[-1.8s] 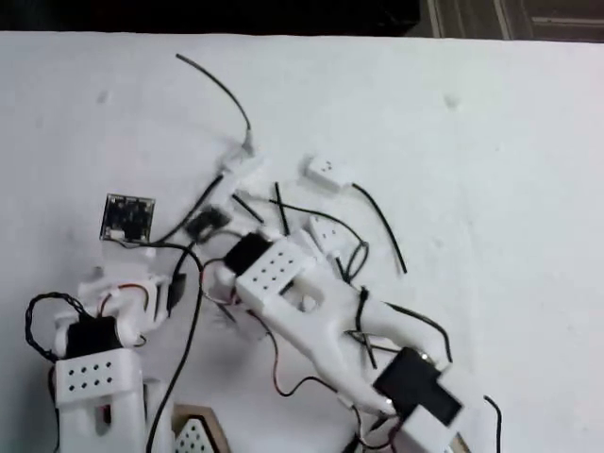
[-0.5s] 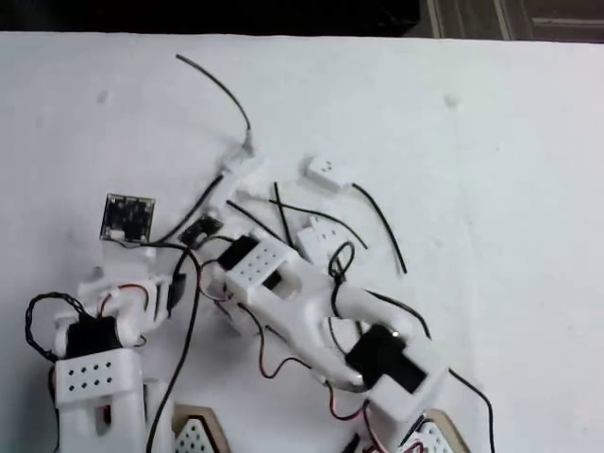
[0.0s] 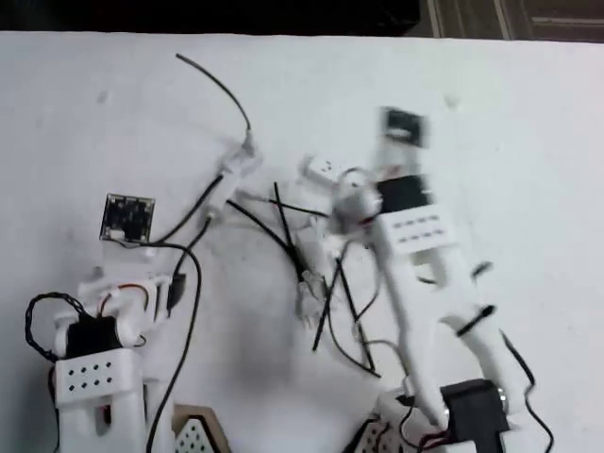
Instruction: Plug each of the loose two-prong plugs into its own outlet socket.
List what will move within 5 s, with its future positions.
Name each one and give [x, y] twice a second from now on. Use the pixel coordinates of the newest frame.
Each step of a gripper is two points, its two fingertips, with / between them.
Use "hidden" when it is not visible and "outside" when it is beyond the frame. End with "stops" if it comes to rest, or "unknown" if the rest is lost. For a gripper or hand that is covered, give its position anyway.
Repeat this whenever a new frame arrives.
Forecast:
white plug with black cord: [344, 255] [429, 264] [427, 282] [425, 300] [425, 304] [425, 304] [425, 304] [420, 289] [414, 274] [413, 272] [413, 278]
right gripper: [347, 229]/[361, 232] [444, 249]/[455, 258] [424, 262]/[450, 266] [404, 275]/[445, 274] [416, 287]/[451, 274] [444, 302]/[453, 277] [447, 297]/[452, 281] [440, 295]/[447, 281] [432, 293]/[443, 280] [429, 295]/[440, 284] [429, 302]/[440, 290]

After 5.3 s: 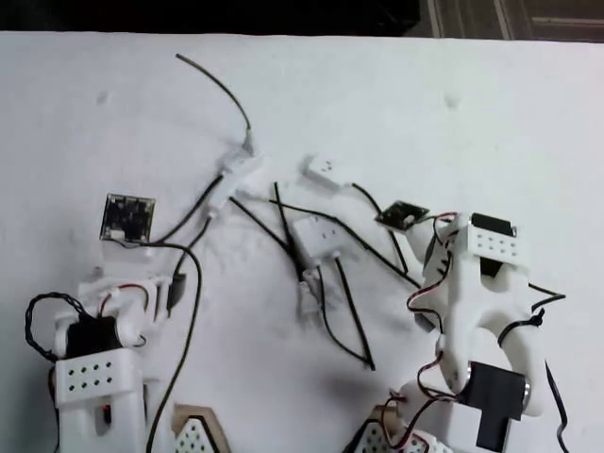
white plug with black cord: [413, 281] [409, 282] [405, 282] [407, 283] [405, 286] [391, 273] [338, 255] [285, 237] [256, 231] [278, 247] [291, 260]
left gripper: [173, 276]/[151, 276] [173, 276]/[151, 276] [173, 276]/[151, 276] [173, 276]/[151, 276] [174, 275]/[151, 275] [183, 271]/[156, 272] [211, 270]/[181, 263] [239, 268]/[205, 255] [269, 271]/[236, 248] [272, 256]/[240, 234] [251, 238]/[219, 223]
right gripper: [428, 306]/[440, 293] [423, 306]/[434, 294] [417, 307]/[428, 294] [422, 307]/[433, 295] [422, 311]/[433, 299] [412, 298]/[424, 286] [361, 283]/[372, 271] [309, 268]/[321, 256] [284, 263]/[296, 252] [281, 268]/[294, 256] [282, 272]/[296, 261]

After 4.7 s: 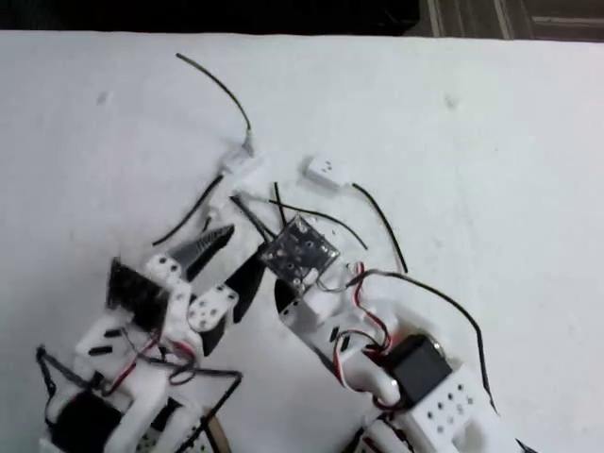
white plug with black cord: [297, 257] [287, 261] [262, 293] [277, 275] [359, 256] [409, 240] [414, 239] stops
white outlet socket with black cord: [317, 263] [317, 263] [317, 263] [317, 263] [317, 263] [317, 263] [317, 263] [315, 263] [296, 262] [284, 261] [284, 261]
white plug with black cord: [302, 277] [302, 277] [302, 277] [302, 277] [302, 277] [302, 277] [302, 277] [302, 277] [294, 276] [288, 275] [288, 275]
left gripper: [266, 243]/[233, 226] [242, 234]/[210, 221] [248, 236]/[215, 227] [261, 259]/[229, 243] [236, 231]/[199, 222] [264, 236]/[229, 223] [312, 239]/[278, 224] [321, 245]/[291, 232] [311, 246]/[285, 234] [309, 240]/[279, 226] [317, 233]/[278, 219]
right gripper: [281, 270]/[294, 259] [283, 274]/[296, 262] [252, 293]/[264, 281] [259, 277]/[271, 265] [342, 256]/[356, 249] [401, 241]/[415, 237] [408, 239]/[422, 235] stops

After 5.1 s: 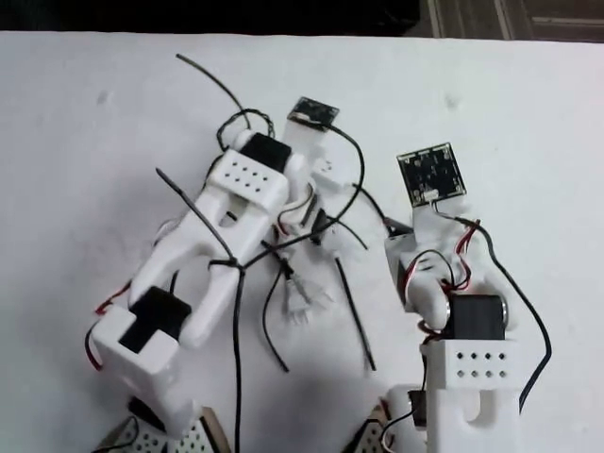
white plug with black cord: [414, 239] [414, 239] [414, 239] [414, 239] [410, 239] [409, 240] [351, 260] [272, 279] [221, 274] [208, 269] [208, 264]
white outlet socket with black cord: [284, 261] [265, 265] [238, 275] [218, 294] [215, 305] [206, 303] stops
left gripper: [319, 232]/[278, 217] [304, 240]/[270, 228] [290, 249]/[258, 235] [270, 280]/[238, 262] [245, 304]/[217, 281] [219, 281]/[194, 262] [171, 269]/[148, 260] [123, 270]/[101, 271] [104, 285]/[82, 289] [96, 291]/[75, 295] [96, 291]/[75, 295]
right gripper: [408, 239]/[422, 235] [408, 239]/[422, 235] [408, 239]/[422, 235] [408, 239]/[422, 235] [403, 240]/[417, 236] [401, 241]/[415, 237] [346, 263]/[357, 255] [273, 286]/[281, 272] [229, 283]/[235, 268] [218, 278]/[223, 264] [218, 275]/[223, 261]

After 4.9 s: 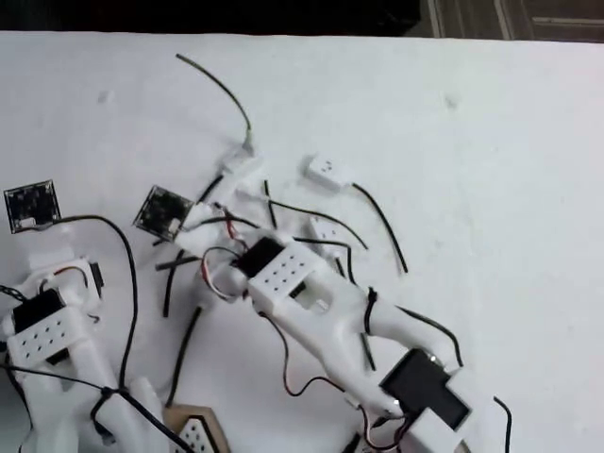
white plug with black cord: [208, 263] [209, 266] [209, 266] [209, 267] [209, 268] [213, 270] [220, 277] [238, 288] [269, 302] [272, 275] [256, 221]
white outlet socket with black cord: [204, 303] [204, 303] [207, 303] [208, 304] [210, 305] [210, 306] [210, 306] [211, 310] [212, 321] [202, 291] [186, 233]
left gripper: [96, 291]/[75, 295] [96, 291]/[75, 295] [96, 291]/[75, 295] [98, 291]/[77, 295] [99, 291]/[78, 295] [113, 281]/[85, 286] [166, 280]/[132, 276] [223, 306]/[196, 286] [236, 316]/[215, 297] [229, 286]/[210, 268] [209, 229]/[188, 214]
right gripper: [217, 275]/[223, 260] [220, 276]/[226, 261] [220, 277]/[226, 263] [221, 277]/[227, 263] [222, 277]/[228, 263] [232, 278]/[239, 260] [278, 268]/[295, 248] [328, 253]/[356, 238] stops

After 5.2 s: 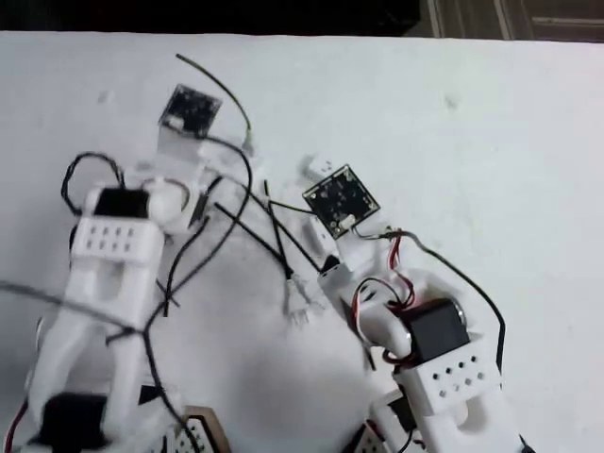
white plug with black cord: [231, 184] [229, 193] [225, 201] [227, 202] [229, 201] [244, 197] [244, 203] [247, 208] stops
white outlet socket with black cord: [165, 193] [171, 203] [175, 212] [176, 216] [178, 216] [190, 213] [195, 211] stops
white outlet socket with black cord: [336, 260] [336, 260] [336, 260] [337, 259] [338, 259] [335, 264] [318, 281] [293, 242] [241, 240] [218, 280] [217, 294]
left gripper: [197, 192]/[176, 179] [209, 191]/[176, 179] [276, 216]/[239, 203] [331, 230]/[298, 221] [344, 231]/[311, 223] [350, 243]/[318, 234] [342, 265]/[314, 253] [321, 221]/[297, 208] [275, 228]/[255, 210] [243, 278]/[226, 259] [238, 292]/[221, 272]
right gripper: [330, 257]/[358, 243] [352, 250]/[380, 238] [384, 241]/[413, 233] [420, 232]/[449, 229] [441, 226]/[470, 225] [444, 226]/[473, 225] [444, 226]/[473, 225] [444, 226]/[473, 225] [444, 226]/[473, 225] [428, 230]/[457, 227] [397, 243]/[426, 236]

